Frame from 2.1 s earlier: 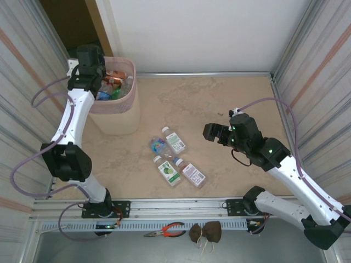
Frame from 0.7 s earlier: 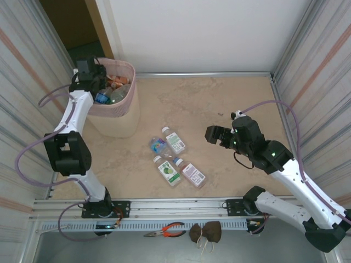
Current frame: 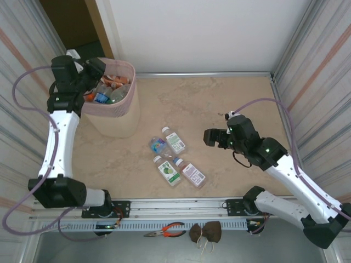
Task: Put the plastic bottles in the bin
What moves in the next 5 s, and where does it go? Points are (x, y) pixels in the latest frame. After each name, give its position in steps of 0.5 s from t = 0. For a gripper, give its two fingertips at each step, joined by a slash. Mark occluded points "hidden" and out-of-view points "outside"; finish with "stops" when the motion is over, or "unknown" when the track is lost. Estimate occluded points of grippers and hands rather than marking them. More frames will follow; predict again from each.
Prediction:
clear bottle with pale green and white label: (174, 141) (174, 141) (174, 141) (174, 141) (175, 141) (176, 141) (184, 134) (191, 129) (195, 125) (198, 122) (200, 119)
robot's left gripper: (101, 67)/(104, 63) (107, 94)/(114, 91) (110, 113)/(117, 110) (110, 116)/(117, 114) (112, 119)/(118, 116) (112, 119)/(119, 116) (116, 117)/(123, 115) (140, 115)/(148, 114) (171, 111)/(181, 113) (188, 116)/(196, 119) (194, 122)/(199, 124)
robot's right gripper: (208, 134)/(227, 135) (190, 140)/(207, 137) (165, 134)/(177, 128) (160, 129)/(169, 124) (161, 129)/(170, 125) (165, 131)/(171, 128) (174, 123)/(180, 120) (184, 111)/(191, 111) (190, 101)/(197, 102) (194, 100)/(201, 101) (199, 96)/(206, 98)

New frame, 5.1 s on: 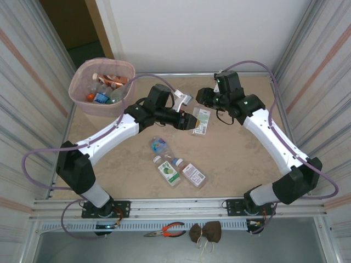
clear bottle with pale green and white label: (201, 119) (200, 117) (179, 91) (143, 79) (108, 66) (110, 68) (112, 70) stops
robot's left gripper: (194, 122)/(199, 124) (193, 121)/(197, 124) (174, 99)/(178, 101) (131, 77)/(136, 75) (109, 75)/(112, 69) (113, 77)/(114, 70) (116, 76)/(115, 68) (116, 79)/(115, 67) (112, 75)/(111, 63) (116, 78)/(115, 72) (115, 75)/(115, 68)
robot's right gripper: (200, 96)/(207, 98) (203, 91)/(215, 96) (220, 88)/(235, 94) (224, 91)/(239, 97) (224, 91)/(239, 97) (224, 93)/(239, 99) (228, 94)/(243, 100) stops

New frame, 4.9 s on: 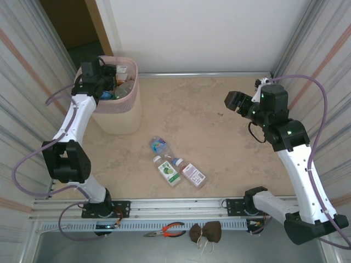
clear bottle with red and white label: (192, 173) (192, 173) (192, 173) (192, 173) (192, 173) (192, 173) (192, 173) (195, 166) (198, 157) (198, 135) (200, 133)
robot's left gripper: (116, 75)/(116, 69) (110, 75)/(110, 67) (109, 78)/(111, 72) (114, 96)/(119, 92) (113, 111)/(118, 107) (113, 114)/(119, 110) (113, 115)/(119, 110) (113, 116)/(120, 111) (119, 112)/(127, 108) (153, 118)/(162, 118) (185, 123)/(195, 128)
robot's right gripper: (230, 96)/(245, 102) (218, 105)/(231, 109) (195, 131)/(208, 128) (183, 154)/(194, 147) (178, 164)/(186, 157) (177, 165)/(184, 158) (178, 164)/(185, 158) (181, 163)/(187, 158) (187, 144)/(194, 141) (195, 118)/(202, 119) (200, 114)/(207, 116)

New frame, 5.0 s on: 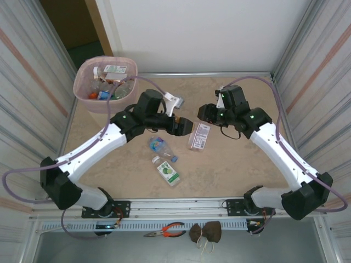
clear bottle with red and white label: (200, 133) (201, 131) (200, 130) (164, 100) (132, 82) (115, 87) (112, 90) (113, 91) (114, 94) stops
robot's left gripper: (184, 122)/(194, 127) (193, 132)/(201, 136) (193, 133)/(198, 137) (170, 114)/(176, 117) (125, 85)/(132, 85) (97, 76)/(102, 71) (97, 74)/(101, 68) (114, 74)/(116, 71) (118, 82)/(120, 79) (112, 90)/(116, 86) (107, 87)/(113, 83)
robot's right gripper: (200, 113)/(207, 116) (203, 111)/(210, 113) (201, 109)/(213, 114) (212, 106)/(226, 112) (214, 106)/(228, 112) (216, 106)/(229, 112) (221, 109)/(234, 115) (221, 110)/(235, 116) (220, 112)/(234, 118) (214, 113)/(227, 118) (188, 125)/(202, 126)

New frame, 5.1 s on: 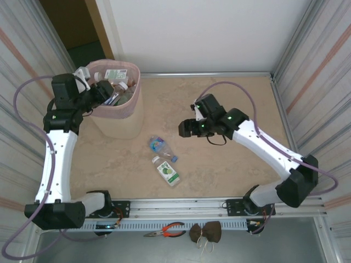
clear bottle with green fruit label: (167, 172) (167, 172) (167, 172) (167, 172) (166, 172) (169, 165) (173, 153) (188, 140) (198, 135) (199, 133) (197, 147)
robot's left gripper: (106, 90)/(112, 86) (109, 104)/(116, 99) (105, 110)/(113, 105) (103, 112)/(111, 106) (103, 112)/(111, 107) (107, 111)/(114, 106) (136, 112)/(143, 111) (169, 120)/(179, 124) (187, 127)/(197, 133) (193, 132)/(199, 137) (193, 130)/(199, 135)
robot's right gripper: (182, 131)/(195, 130) (166, 146)/(178, 141) (151, 159)/(161, 152) (151, 162)/(160, 156) (152, 164)/(159, 159) (152, 161)/(158, 157) (163, 136)/(170, 134) (189, 116)/(196, 118) (200, 112)/(205, 115) (202, 110)/(208, 114) (205, 108)/(215, 115)

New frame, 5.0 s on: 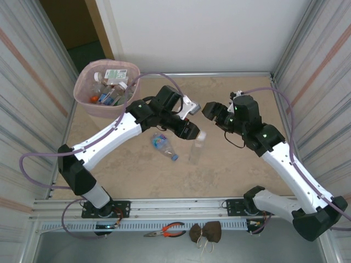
clear bottle with green fruit label: (197, 147) (191, 141) (184, 144) (183, 145) (184, 145) (185, 145) (185, 134) (184, 122) (184, 116) stops
robot's left gripper: (193, 131)/(199, 135) (191, 130)/(198, 134) (185, 128)/(192, 132) (159, 125)/(167, 127) (145, 126)/(153, 128) (146, 127)/(154, 128) (149, 126)/(159, 127) (160, 126)/(172, 125) (170, 121)/(180, 121) (172, 116)/(183, 116) (179, 118)/(185, 118)
robot's right gripper: (204, 108)/(214, 115) (212, 112)/(223, 118) (202, 129)/(215, 130) (180, 142)/(192, 135) (181, 147)/(192, 138) (187, 153)/(195, 146) (186, 142)/(195, 136) (178, 134)/(188, 128) (180, 131)/(191, 126) stops

